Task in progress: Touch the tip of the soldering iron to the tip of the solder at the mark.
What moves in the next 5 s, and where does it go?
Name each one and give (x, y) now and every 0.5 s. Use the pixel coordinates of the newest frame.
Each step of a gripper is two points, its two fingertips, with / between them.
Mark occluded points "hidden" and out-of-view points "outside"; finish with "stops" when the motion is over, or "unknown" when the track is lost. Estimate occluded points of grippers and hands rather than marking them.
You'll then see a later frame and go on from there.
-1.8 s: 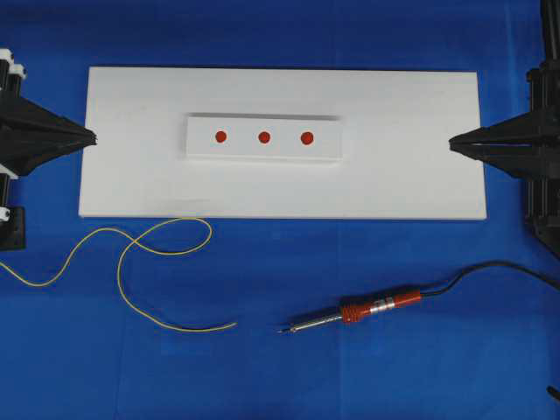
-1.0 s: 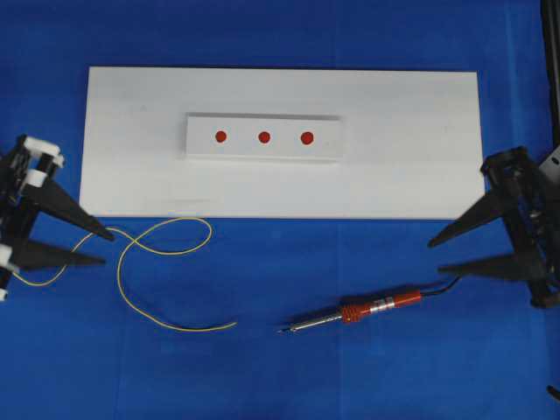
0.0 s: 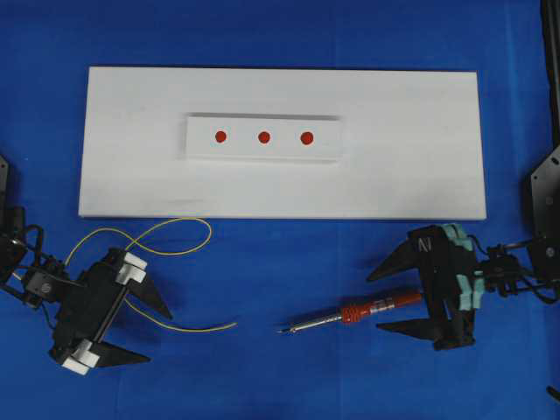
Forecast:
red-handled soldering iron: (355, 312) (354, 305) (353, 302) (360, 299) (369, 293) (361, 228) (359, 176) (358, 134) (358, 134) (358, 134) (350, 132)
yellow solder wire: (125, 264) (125, 266) (125, 266) (125, 259) (125, 252) (125, 233) (131, 215) (135, 200) (129, 200) (123, 200) (124, 201)
robot's left gripper: (166, 315)/(138, 364) (169, 324)/(156, 349) (168, 327)/(165, 332) (174, 318)/(171, 323) (169, 294)/(167, 300) (189, 239)/(189, 245) (204, 167)/(204, 173) (205, 153)/(206, 159) (183, 155)/(183, 161) (173, 158)/(174, 163) (175, 164)/(176, 169)
robot's right gripper: (384, 332)/(375, 278) (374, 318)/(371, 287) (371, 307)/(371, 299) (371, 310)/(370, 302) (389, 299)/(388, 292) (380, 236)/(380, 229) (375, 154)/(377, 147) (373, 146)/(376, 140) (373, 145)/(375, 139) (373, 145)/(375, 139) (368, 144)/(370, 138)

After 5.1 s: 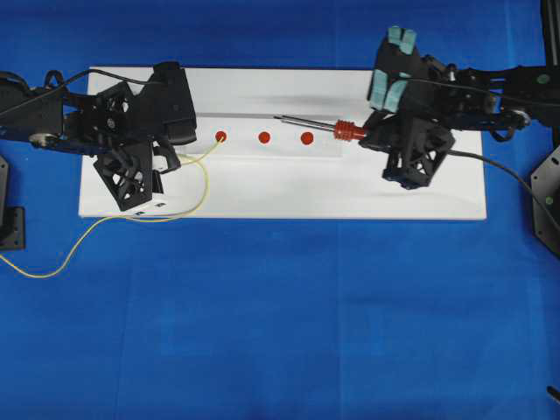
red-handled soldering iron: (348, 131) (313, 135) (306, 137) (299, 140) (294, 142) stops
robot's left gripper: (175, 164)/(176, 169) (173, 165)/(175, 170) (173, 164)/(174, 169) (172, 163)/(174, 168) (167, 165)/(168, 170) (172, 164)/(174, 169) (171, 164)/(172, 169) (170, 164)/(171, 169) (170, 164)/(171, 169) (170, 164)/(171, 169) (155, 162)/(156, 167)
robot's right gripper: (363, 143)/(365, 137) (325, 146)/(327, 139) (306, 152)/(308, 146) stops

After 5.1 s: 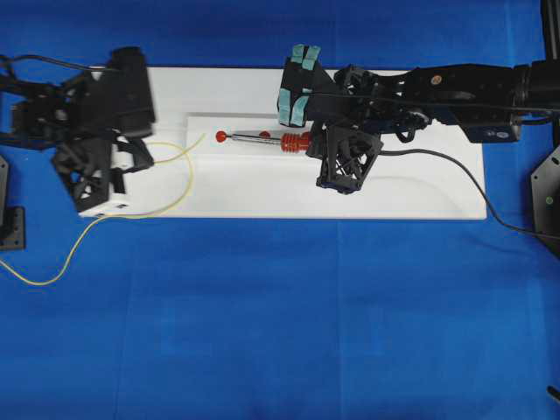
red-handled soldering iron: (295, 143) (309, 135) (350, 137) (354, 139) (355, 140) (352, 141) (347, 142) (341, 143) (336, 144) stops
yellow solder wire: (111, 200) (108, 200) (109, 200) (124, 197) (137, 195) stops
robot's left gripper: (149, 162)/(150, 168) (140, 162)/(141, 167) (142, 162)/(143, 168) (177, 161)/(178, 166) (219, 167)/(220, 172) (224, 161)/(225, 166) (220, 162)/(222, 167) stops
robot's right gripper: (309, 154)/(311, 148) (323, 146)/(325, 139) (367, 150)/(369, 143) (372, 152)/(374, 145) (372, 151)/(374, 145) (371, 153)/(373, 146) (363, 153)/(365, 147) (352, 155)/(354, 148) stops

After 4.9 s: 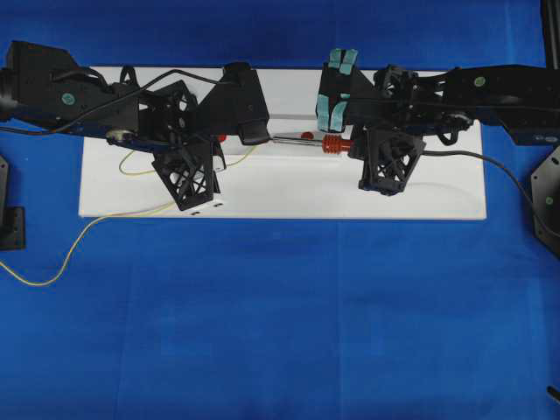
red-handled soldering iron: (336, 144) (336, 144) (336, 144) (336, 144) (336, 144) (337, 144) (375, 141) (397, 139) (400, 136) (401, 136) (397, 139)
yellow solder wire: (139, 196) (139, 196) (139, 196) (139, 196) (133, 195) (122, 195) (120, 195) (129, 194) (144, 192) (157, 192) (159, 192)
robot's left gripper: (221, 166)/(222, 170) (220, 166)/(222, 171) (220, 166)/(221, 171) (220, 166)/(221, 171) (208, 162)/(209, 167) (178, 152)/(179, 158) (178, 152)/(180, 157) (182, 151)/(183, 157) (233, 155)/(234, 160) (273, 166)/(274, 171) (273, 169)/(274, 173)
robot's right gripper: (352, 154)/(354, 148) (352, 154)/(354, 148) (352, 154)/(354, 148) (352, 154)/(354, 147) (352, 154)/(354, 148) (352, 154)/(354, 148) (388, 151)/(390, 144) (418, 149)/(421, 142) stops

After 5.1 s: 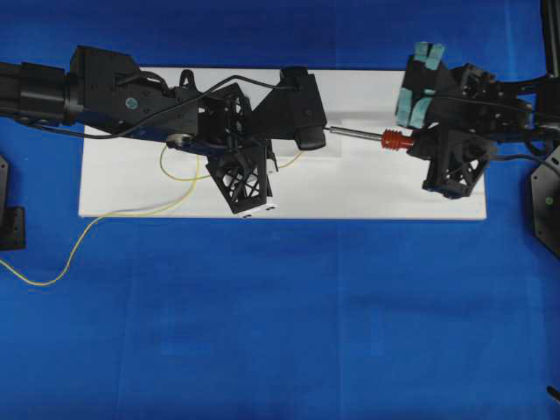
red-handled soldering iron: (396, 140) (385, 146) (382, 148) stops
yellow solder wire: (159, 192) (159, 192) (158, 192) (158, 192) (158, 192) (158, 192) (158, 192) (158, 192) (158, 192) (153, 193) (141, 193)
robot's left gripper: (273, 168)/(274, 173) (270, 169)/(272, 174) (270, 169)/(272, 174) (268, 169)/(270, 174) (268, 169)/(269, 174) (268, 169)/(269, 174) (268, 169)/(269, 174) (268, 169)/(269, 174) (268, 169)/(269, 174) (256, 162)/(258, 167) (221, 156)/(222, 162)
robot's right gripper: (412, 152)/(415, 146) (398, 159)/(401, 152) stops

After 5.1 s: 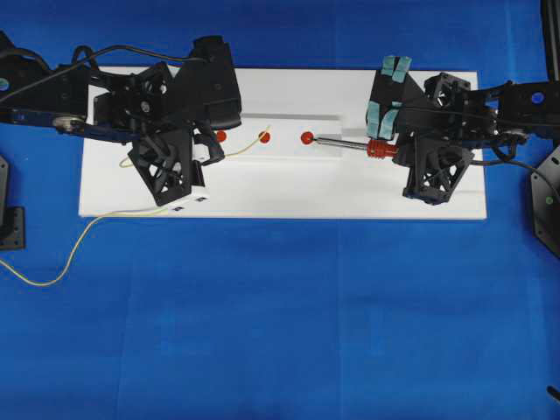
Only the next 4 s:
red-handled soldering iron: (382, 149) (392, 148) (405, 154) (390, 244) (358, 303) (343, 322) (347, 327) stops
yellow solder wire: (139, 193) (137, 196) (136, 201) (134, 246) (133, 268) stops
robot's left gripper: (220, 156)/(221, 161) (214, 155)/(215, 160) (215, 163)/(216, 168) (199, 264)/(198, 270) (193, 332)/(191, 338) (193, 333)/(192, 339) (191, 305)/(175, 360) (165, 209)/(152, 266) (102, 142)/(96, 201)
robot's right gripper: (397, 161)/(400, 154) (433, 150)/(435, 143) (428, 156)/(430, 149) (413, 254)/(412, 246) (374, 310)/(373, 302) (362, 332)/(361, 325) (366, 354)/(355, 301) (394, 235)/(391, 177) (466, 178)/(470, 120)

